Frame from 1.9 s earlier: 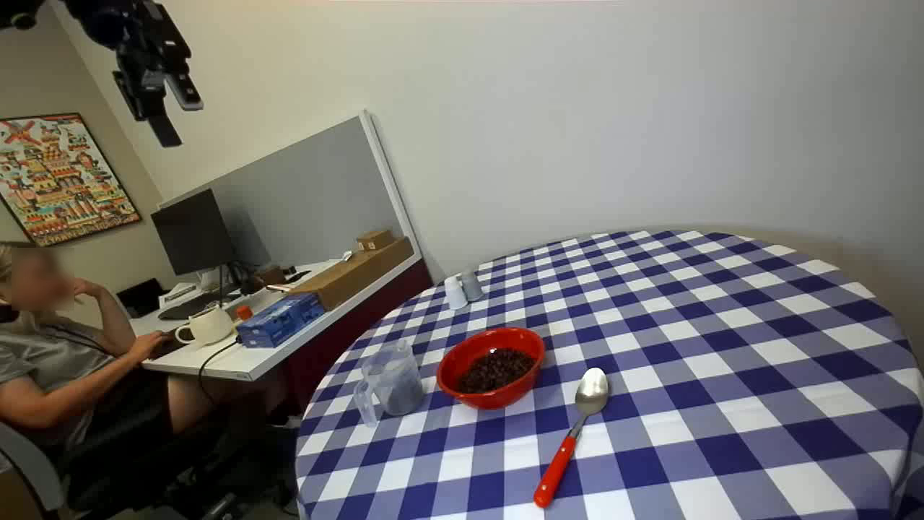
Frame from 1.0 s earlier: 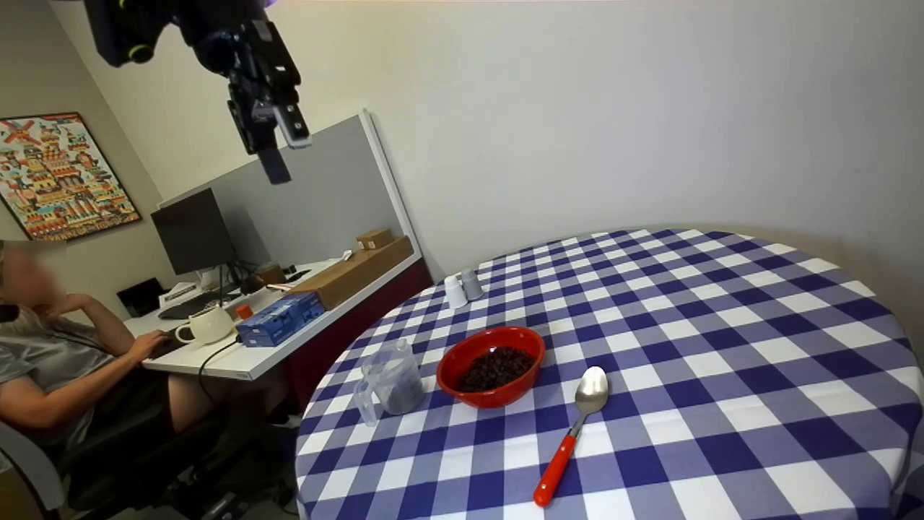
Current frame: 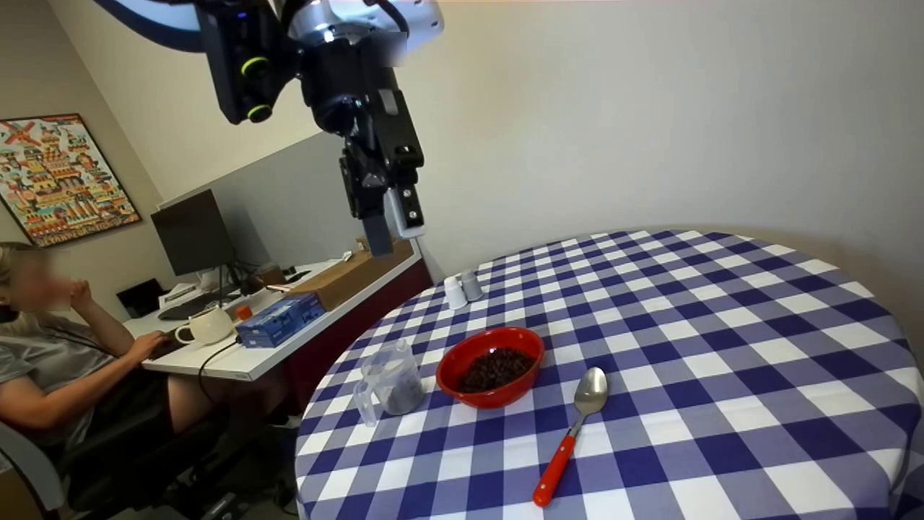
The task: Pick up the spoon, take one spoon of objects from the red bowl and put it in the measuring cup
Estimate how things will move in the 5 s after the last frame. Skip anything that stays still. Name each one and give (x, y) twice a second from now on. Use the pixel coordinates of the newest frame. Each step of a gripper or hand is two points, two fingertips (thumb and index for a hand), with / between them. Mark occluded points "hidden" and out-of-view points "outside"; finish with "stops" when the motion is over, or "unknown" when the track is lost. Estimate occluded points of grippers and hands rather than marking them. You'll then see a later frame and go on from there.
gripper: (417, 237)/(389, 255) (422, 240)/(392, 257) (483, 280)/(444, 284) (574, 375)/(507, 364) (602, 442)/(532, 420) (589, 497)/(520, 467) (568, 506)/(504, 475) (568, 510)/(523, 489) (558, 502)/(540, 494) (565, 501)/(530, 486) (560, 497)/(534, 486)

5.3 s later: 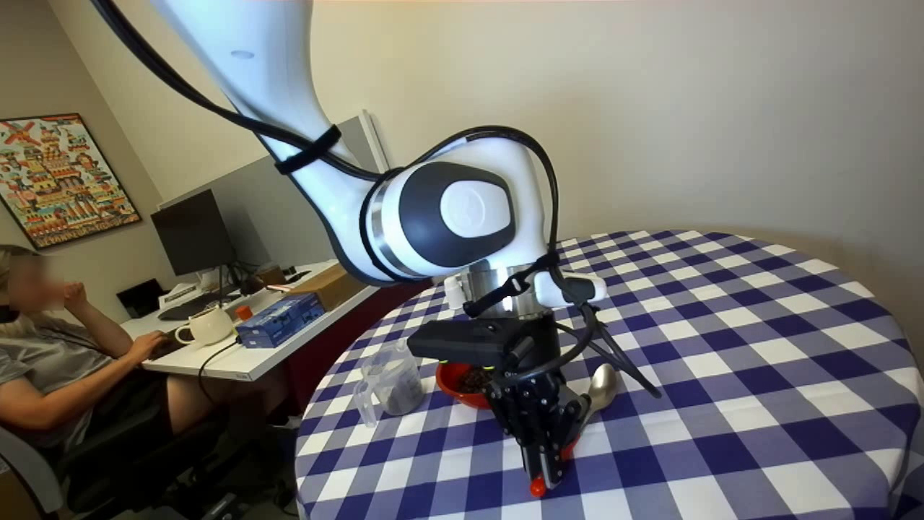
red-handled spoon: (576, 429) (558, 401) (541, 373) (523, 347) (501, 345) (501, 338) (501, 331) (503, 324) (506, 318) (510, 314) (530, 344)
gripper: (553, 485)/(539, 479) (549, 461)/(536, 456) (579, 391)/(563, 392) (527, 386)/(511, 388) (526, 374)/(511, 381) (538, 342)/(529, 354) (547, 315)/(542, 329) (557, 316)/(554, 331) (546, 290)/(548, 303) (542, 282)/(545, 295) (570, 310)/(571, 326)

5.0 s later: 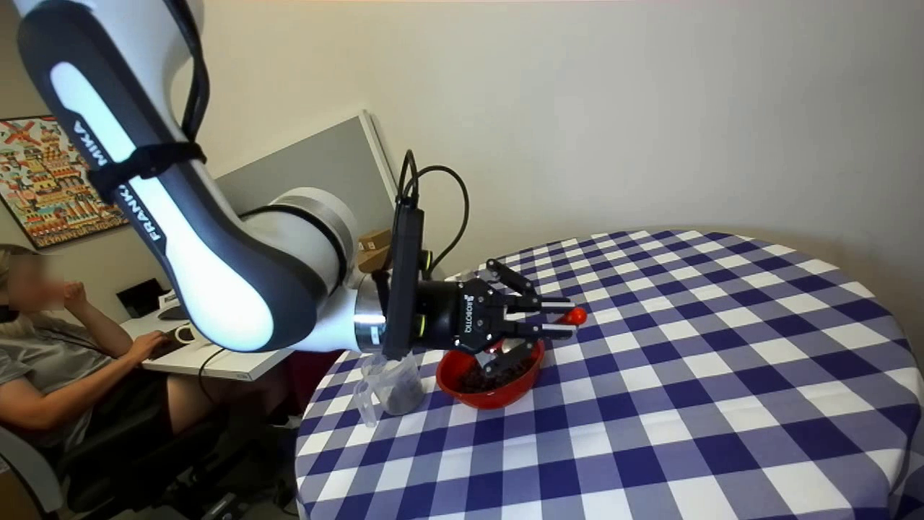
red-handled spoon: (530, 344) (502, 353) (481, 351) (470, 352) (458, 375) (474, 381) (483, 385) (476, 387) (467, 385) (472, 383) (470, 370)
gripper: (570, 310)/(571, 326) (535, 362)/(528, 379) (485, 333)/(478, 348) (458, 326)/(449, 342) (426, 370)/(416, 382) (451, 377)/(441, 387) (464, 383)/(455, 392) (448, 391)/(440, 399) (430, 390)/(422, 394) (438, 388)/(431, 388) (439, 384)/(433, 383)

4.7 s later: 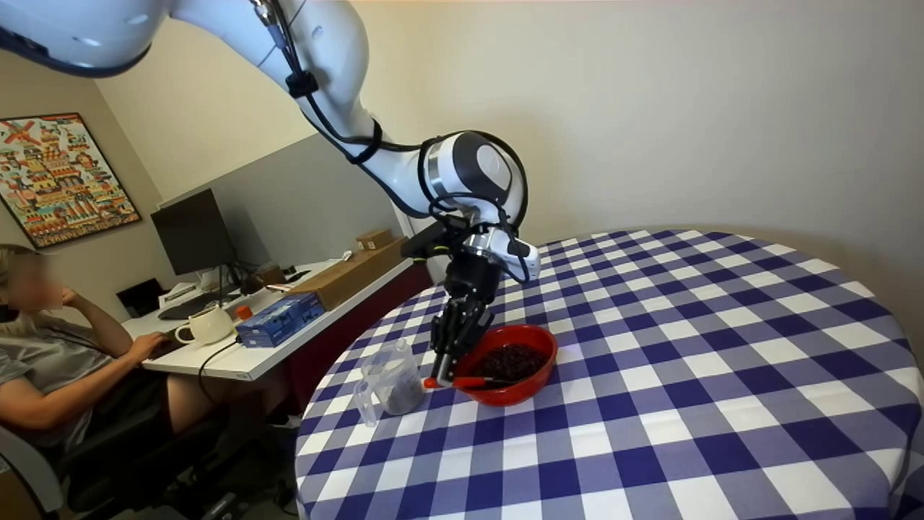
red-handled spoon: (478, 381) (464, 361) (458, 354) (453, 349) (446, 341) (412, 339) (377, 337) (355, 351) (342, 365) (358, 370) (377, 374)
spoonful of dark beans: (510, 374) (499, 355) (498, 349) (496, 344) (489, 335) (456, 332) (422, 328) (399, 339) (383, 351) (393, 352) (407, 352)
gripper: (444, 388)/(438, 388) (428, 372)/(421, 370) (416, 357)/(409, 354) (420, 369)/(413, 364) (408, 352)/(400, 348) (376, 341)/(368, 338) (337, 347)/(329, 344) (315, 364)/(305, 361) (308, 380)/(297, 379) (318, 386)/(308, 386) (351, 394)/(341, 396)

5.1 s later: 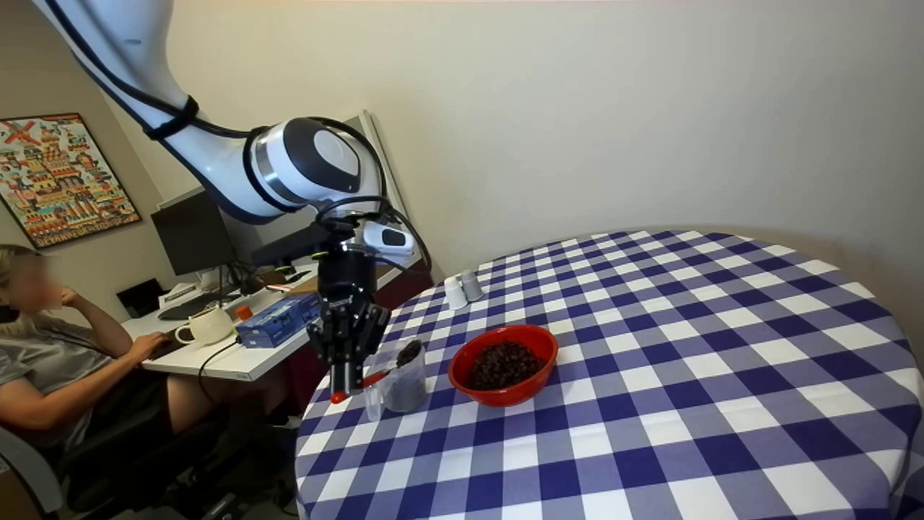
red-handled spoon: (380, 374) (382, 361) (383, 350) (390, 344) (396, 334) (405, 319) (477, 270) (595, 252) (639, 357) (630, 420) (630, 441)
spoonful of dark beans: (409, 352) (405, 342) (402, 346) (405, 378) (407, 390) stops
hand on the left: (56, 302)/(53, 293) (56, 302)/(53, 293) (56, 302)/(53, 293) (56, 302)/(53, 293) (56, 302)/(53, 293) (56, 302)/(53, 293) (56, 302)/(53, 293) (58, 301)/(55, 291) (56, 299)/(52, 289) (41, 304)/(35, 300) (32, 312)/(22, 316)
gripper: (354, 394)/(344, 396) (360, 384)/(350, 387) (366, 368)/(355, 373) (383, 363)/(373, 371) (394, 355)/(385, 365) (398, 346)/(390, 356) (460, 291)/(452, 299) (612, 268)/(600, 276) (624, 409)/(610, 412) (612, 471)/(596, 470) (613, 493)/(574, 486)

